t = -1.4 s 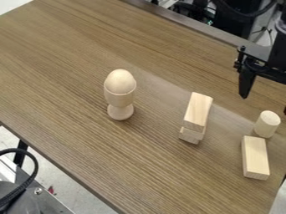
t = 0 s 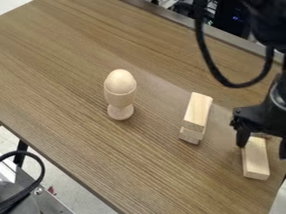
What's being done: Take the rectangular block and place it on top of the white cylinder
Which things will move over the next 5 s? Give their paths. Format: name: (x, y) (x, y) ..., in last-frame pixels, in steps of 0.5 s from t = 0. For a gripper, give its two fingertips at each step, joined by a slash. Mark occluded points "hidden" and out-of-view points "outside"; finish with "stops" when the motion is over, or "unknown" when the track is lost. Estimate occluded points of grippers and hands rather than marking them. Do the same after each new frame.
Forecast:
rectangular wooden block: (255, 158) (258, 159) (261, 161) (271, 138) (282, 116) (284, 105) (276, 109) (270, 114) stops
black robot gripper: (240, 147)/(283, 158) (242, 151)/(279, 162) (244, 156)/(275, 166) (256, 136)/(280, 145) (269, 115)/(284, 124) (270, 104)/(284, 113) (261, 108)/(284, 116) (255, 112)/(284, 120) (255, 112)/(284, 120) (250, 111)/(284, 121) (248, 110)/(284, 122)

